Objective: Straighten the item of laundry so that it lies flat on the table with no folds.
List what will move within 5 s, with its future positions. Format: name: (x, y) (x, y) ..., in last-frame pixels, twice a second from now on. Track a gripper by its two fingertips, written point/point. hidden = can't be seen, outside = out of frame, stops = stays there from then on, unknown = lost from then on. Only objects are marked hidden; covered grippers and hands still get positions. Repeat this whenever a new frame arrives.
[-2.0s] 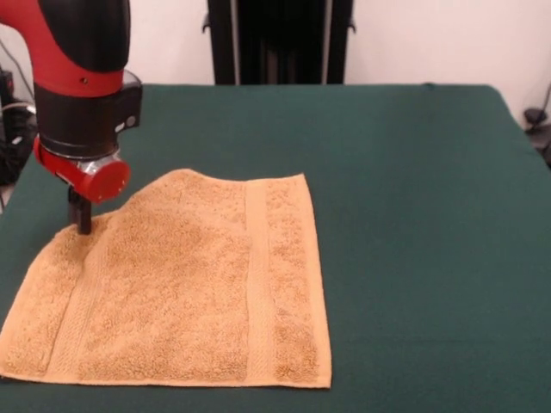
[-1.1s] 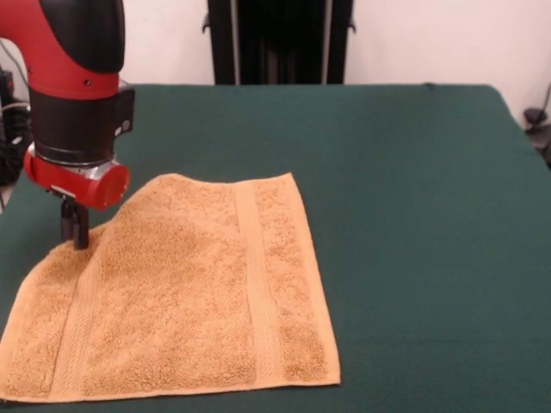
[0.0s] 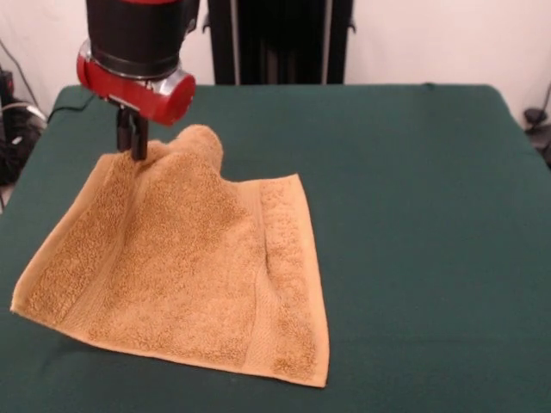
orange towel: (178, 260) (169, 258) (156, 263) (164, 273) (169, 278) (170, 278) (170, 278) (169, 278) (168, 278) (166, 278) (164, 279)
gripper: (131, 154)/(131, 154) (103, 148)/(103, 148) (70, 164)/(70, 164) (86, 194)/(86, 194) (111, 228)/(111, 228) (115, 240)/(115, 240) (114, 239)/(114, 239) (114, 239)/(114, 239) (111, 238)/(111, 238) (98, 238)/(98, 238) (71, 238)/(71, 238)

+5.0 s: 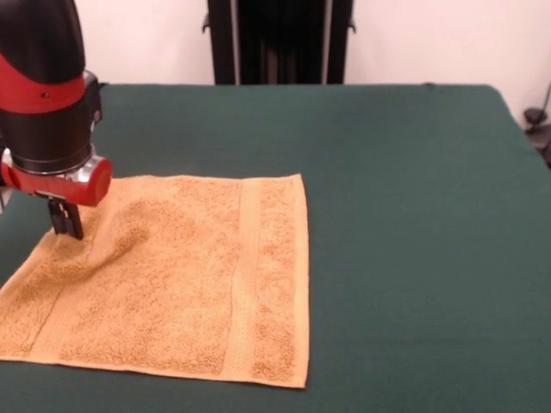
gripper: (76, 238)/(76, 238) (65, 239)/(65, 239) (86, 247)/(55, 239) (85, 247)/(54, 239) (67, 232)/(34, 223) (13, 187)/outside (14, 170)/outside (52, 171)/(16, 160) (61, 180)/(25, 170) (72, 205)/(37, 196) (101, 213)/(66, 205)

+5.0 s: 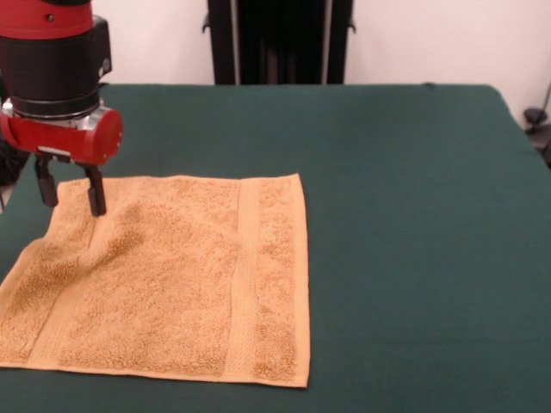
gripper: (86, 214)/(52, 206) (119, 208)/(85, 201) (116, 200)/(84, 192) (109, 197)/(78, 189) (103, 193)/(73, 185) (97, 195)/(67, 187) (103, 206)/(74, 198) (127, 223)/(100, 216) (125, 224)/(98, 217) (98, 211)/(71, 203) (54, 183)/(27, 173)

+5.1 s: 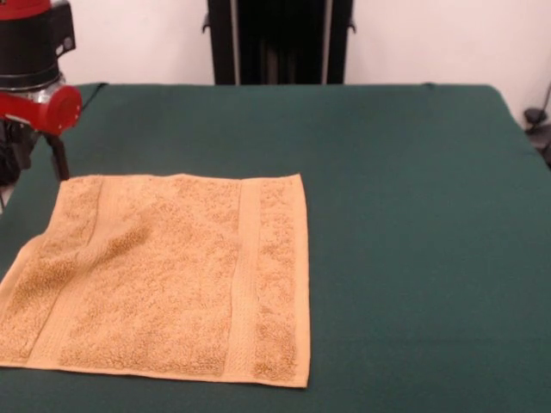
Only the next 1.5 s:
gripper: (60, 179)/(32, 169) (86, 175)/(59, 167) (97, 175)/(70, 167) (119, 193)/(93, 186)

